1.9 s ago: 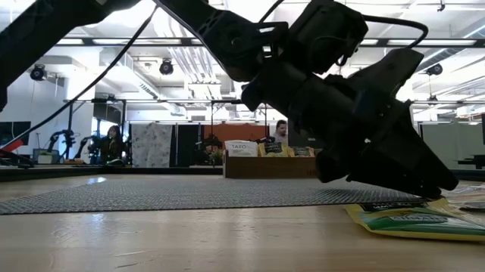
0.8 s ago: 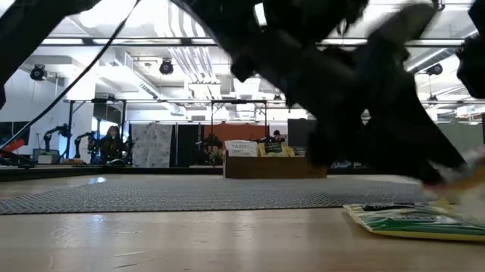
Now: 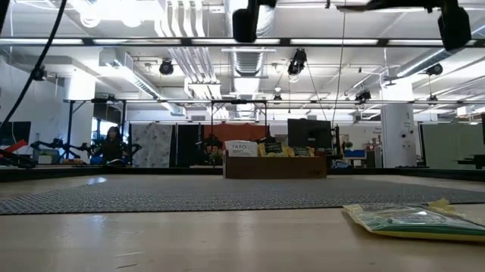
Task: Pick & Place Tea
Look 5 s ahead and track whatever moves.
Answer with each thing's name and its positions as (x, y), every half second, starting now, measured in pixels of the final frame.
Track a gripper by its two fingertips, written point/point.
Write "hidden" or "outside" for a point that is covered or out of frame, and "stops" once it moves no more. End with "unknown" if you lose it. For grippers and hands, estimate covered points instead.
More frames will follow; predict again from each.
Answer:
orange tea packet: hidden hidden hidden hidden hidden hidden hidden (285, 37) (258, 66) (269, 51) (280, 35)
robot's left gripper: outside outside outside outside (321, 3)/outside outside (318, 0)/(319, 0) (260, 51)/(260, 51) (239, 68)/(239, 68) (261, 46)/(261, 46) (267, 28)/(267, 28)
robot's right gripper: (368, 8)/(368, 8) outside outside outside outside outside outside/(331, 2) (376, 26)/(376, 44) (335, 3)/(329, 15) outside (273, 3)/(271, 9)

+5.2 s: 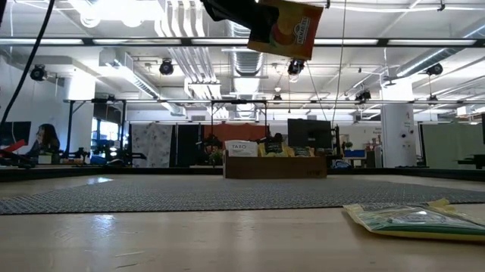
orange tea packet: (285, 29) (285, 27) (284, 26) (283, 20) hidden hidden hidden hidden hidden hidden (327, 0)
robot's left gripper: (265, 29)/(265, 29) (264, 25)/(264, 25) (263, 24)/(264, 23) (257, 3)/outside outside outside outside outside outside outside outside
robot's right gripper: outside outside/(267, 9) (280, 15)/(280, 15) (285, 6)/(285, 6) outside outside outside outside outside outside outside

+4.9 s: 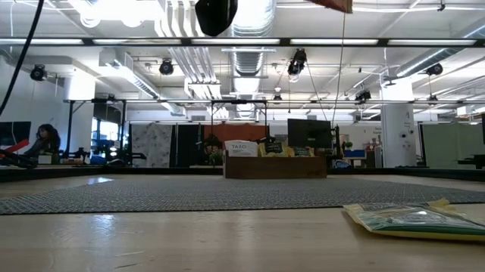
orange tea packet: (328, 0) (324, 0) (319, 4) (309, 30) (310, 80) (308, 106) (306, 126) (303, 138) (300, 140) (302, 148) (303, 153)
robot's left gripper: outside outside outside (275, 46)/(285, 31) (230, 33)/(237, 17) (227, 66)/(234, 54) (226, 69)/(233, 58) (226, 73)/(232, 63) (225, 77)/(232, 66) stops
robot's right gripper: outside outside outside (311, 24)/(311, 24) (307, 71)/(307, 71) (310, 109)/(310, 109) (307, 137)/(307, 137) (294, 127)/(294, 127) (296, 130)/(296, 130) (298, 139)/(298, 139) (298, 143)/(298, 143)

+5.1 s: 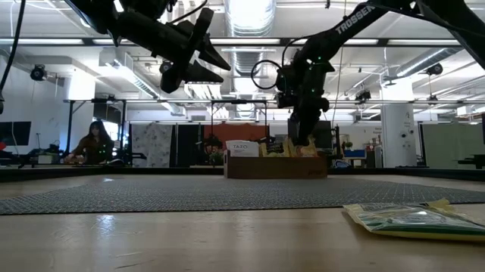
robot's left gripper: (224, 80)/(231, 69) (224, 80)/(231, 69) (224, 80)/(230, 70) (223, 80)/(230, 70) (225, 83)/(230, 73) (216, 85)/(217, 76) (221, 62)/(220, 45) (237, 54)/(242, 30) (308, 81)/(324, 48) (375, 164)/(413, 132) (367, 212)/(407, 191)
robot's right gripper: (299, 144)/(299, 144) (299, 150)/(299, 150) (301, 151)/(301, 151) (300, 130)/(300, 131) (306, 115)/(306, 117) (306, 90)/(308, 93) (383, 113)/(385, 116) (469, 130)/(464, 141) (466, 159)/(457, 173) (440, 168)/(436, 179) (440, 182)/(441, 194)

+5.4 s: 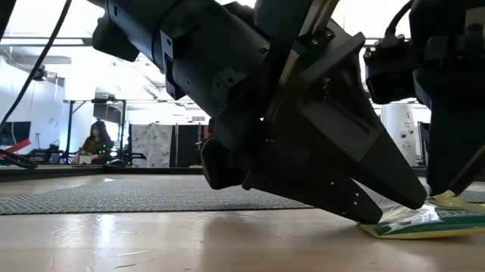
green and yellow tea packet: (424, 218) (423, 209) (421, 210) (414, 199) (332, 151) (281, 126) (277, 136) (277, 145) (275, 152) (275, 156) (275, 159)
robot's left gripper: (362, 236)/(402, 222) (357, 228)/(393, 218) (362, 219)/(396, 208) (361, 191)/(394, 173) (273, 51)/(289, 35) (196, 52)/(207, 42) (181, 71)/(190, 62) (186, 72)/(195, 64) (184, 75)/(193, 68) stops
robot's right gripper: (440, 185)/(441, 199) (421, 176)/(427, 194) (432, 199)/(433, 202) (454, 178)/(454, 178) (355, 114)/(355, 114) (284, 106)/(284, 106) (284, 121)/(284, 121) (282, 133)/(282, 133) (281, 141)/(281, 141) (280, 146)/(280, 146) (282, 146)/(282, 146)

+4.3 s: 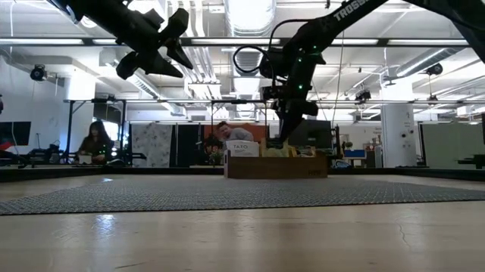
robot's left gripper: (184, 75)/(193, 68) (184, 76)/(193, 68) (184, 76)/(193, 69) (184, 76)/(193, 69) (194, 77)/(201, 67) (160, 69)/(166, 61) (135, 82)/(141, 74) (144, 77)/(144, 63) (137, 101)/(137, 87) (132, 116)/(134, 103) (132, 108)/(133, 95)
robot's right gripper: (280, 142)/(280, 142) (281, 150)/(281, 150) (284, 147)/(283, 147) (281, 142)/(280, 141) (285, 100)/(285, 102) (327, 86)/(329, 90) (353, 76)/(355, 82) (360, 58)/(358, 68) (365, 83)/(363, 94) (372, 111)/(372, 120) (384, 89)/(378, 101)

